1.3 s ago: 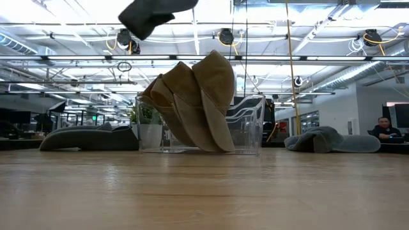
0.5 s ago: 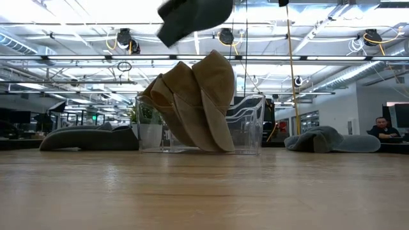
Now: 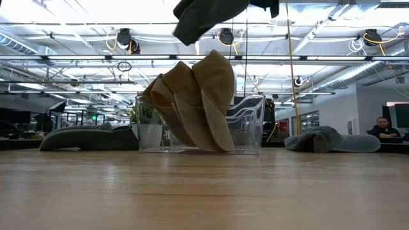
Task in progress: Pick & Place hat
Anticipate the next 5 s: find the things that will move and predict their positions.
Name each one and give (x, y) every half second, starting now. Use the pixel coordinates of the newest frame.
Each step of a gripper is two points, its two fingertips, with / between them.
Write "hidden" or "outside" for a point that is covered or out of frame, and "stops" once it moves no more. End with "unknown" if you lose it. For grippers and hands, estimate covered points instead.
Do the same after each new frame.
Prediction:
dark gray baseball cap: (210, 13) (219, 11) (228, 9) (236, 6) hidden hidden hidden hidden hidden hidden hidden

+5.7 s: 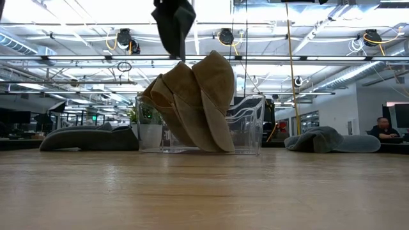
dark gray baseball cap: (174, 27) (180, 52) (181, 77) hidden hidden hidden hidden hidden hidden hidden hidden
robot's left gripper: (186, 0)/outside (192, 28)/(192, 27) (194, 49)/(194, 48) (198, 65)/(198, 64) (190, 82)/(190, 81) (189, 85)/(192, 81) (192, 69)/(197, 60) (191, 19)/(190, 2) outside outside outside
robot's right gripper: outside/(281, 0) outside/(281, 0) outside/(278, 3) outside/(278, 3) outside/(278, 3) outside/(278, 3) outside/(278, 5) outside/(278, 5) outside/(278, 5) (272, 1)/(282, 11) (292, 38)/(310, 47)

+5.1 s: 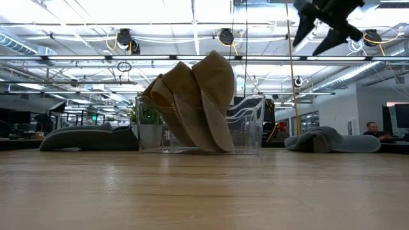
gray baseball cap: (330, 141) (330, 141) (330, 141) (330, 141) (328, 141) (316, 141) (298, 140) (280, 136) (270, 130) (270, 116) (278, 90)
robot's left gripper: outside outside outside outside (121, 2)/outside (121, 1)/outside (125, 3)/outside (129, 6)/outside (132, 4)/outside stops
robot's right gripper: (295, 46)/(314, 54) (317, 81)/(341, 80) (327, 100)/(352, 96) (348, 121)/(378, 115) (358, 133)/(390, 129) (342, 134)/(369, 138) (314, 124)/(336, 136) (302, 114)/(321, 127) (290, 105)/(295, 110) (292, 92)/(292, 92) (309, 73)/(309, 73)

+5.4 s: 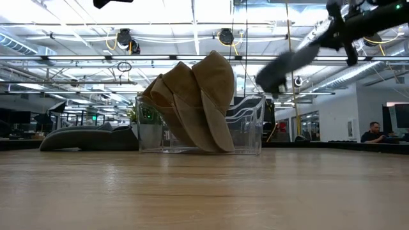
gray baseball cap: (284, 69) (266, 21) (249, 4) hidden hidden hidden hidden hidden (161, 3) (158, 15) (174, 29)
robot's left gripper: (133, 3)/outside outside outside outside outside outside outside outside outside outside outside
robot's right gripper: (310, 44)/(310, 44) outside outside outside outside outside outside outside outside outside outside

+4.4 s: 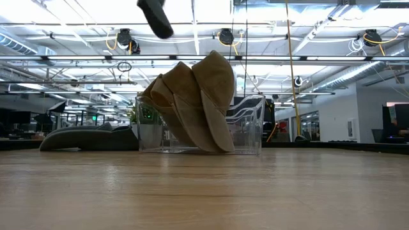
gray baseball cap: (155, 13) (171, 26) (186, 42) (202, 60) (212, 78) (213, 89) (214, 91) (215, 92) hidden hidden hidden
robot's left gripper: outside outside (194, 9)/(194, 8) (212, 26)/(212, 26) (224, 45)/(224, 44) (217, 67)/(217, 66) (218, 75)/(219, 75) (224, 70)/(224, 69) (210, 80)/(212, 79) (203, 60)/(209, 52) (192, 14)/outside
robot's right gripper: outside outside outside outside outside outside outside outside outside outside/(258, 1) (235, 30)/(238, 32)

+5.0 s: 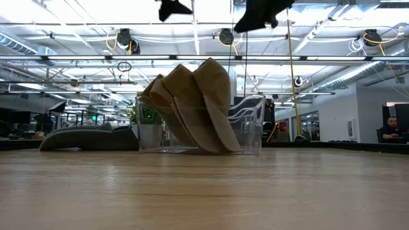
robot's left gripper: (192, 14)/outside outside outside outside outside outside outside (80, 28)/(76, 9) (59, 87)/(52, 82) (56, 119)/(54, 120) (79, 122)/(82, 124)
robot's right gripper: (235, 30)/(238, 32) (213, 64)/(216, 65) (204, 93)/(207, 93) (195, 61)/(197, 64) (212, 16)/(214, 20) outside outside outside stops

